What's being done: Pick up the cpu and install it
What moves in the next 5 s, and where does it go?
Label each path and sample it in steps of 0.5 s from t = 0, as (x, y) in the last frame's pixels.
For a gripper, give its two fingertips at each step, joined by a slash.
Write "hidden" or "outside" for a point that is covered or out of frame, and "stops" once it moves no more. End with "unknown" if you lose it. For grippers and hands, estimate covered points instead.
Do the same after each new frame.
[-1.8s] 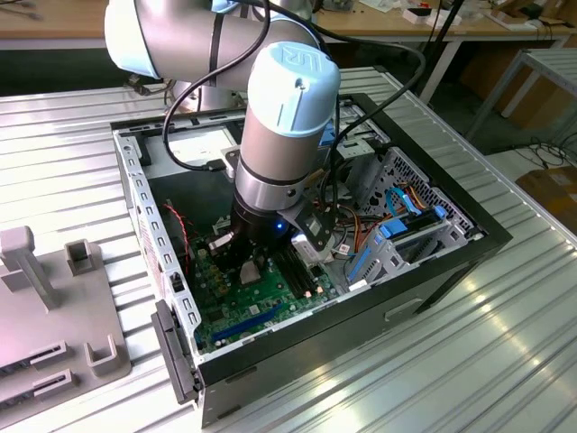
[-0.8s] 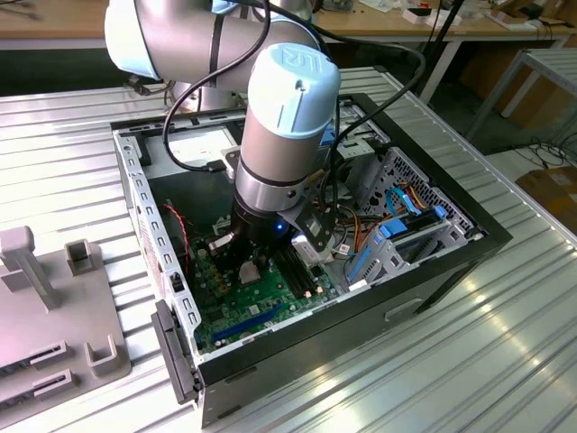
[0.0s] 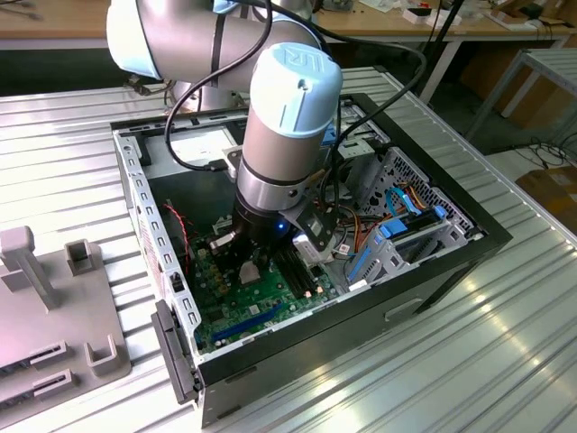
gripper: (262, 265)/(236, 276) (263, 264)/(236, 274) (264, 258)/(237, 268) (260, 258)/(242, 265) (251, 262)/(251, 262) (251, 262)/(251, 262) (251, 262)/(251, 262) (251, 262)/(251, 262) (252, 261)/(252, 261) (253, 256)/(253, 256) (254, 254)/(254, 255)

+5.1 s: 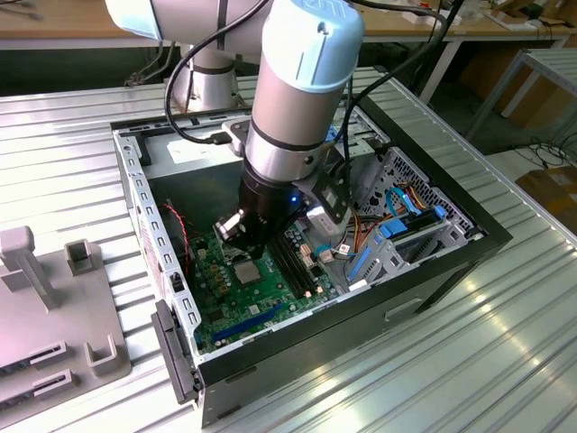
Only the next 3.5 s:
gripper: (256, 254)/(255, 254) (266, 250)/(266, 250) (266, 249)/(266, 249) (266, 249)/(266, 249) (268, 244)/(268, 244) (269, 237)/(268, 237) (270, 232)/(269, 233) (271, 231)/(271, 231)

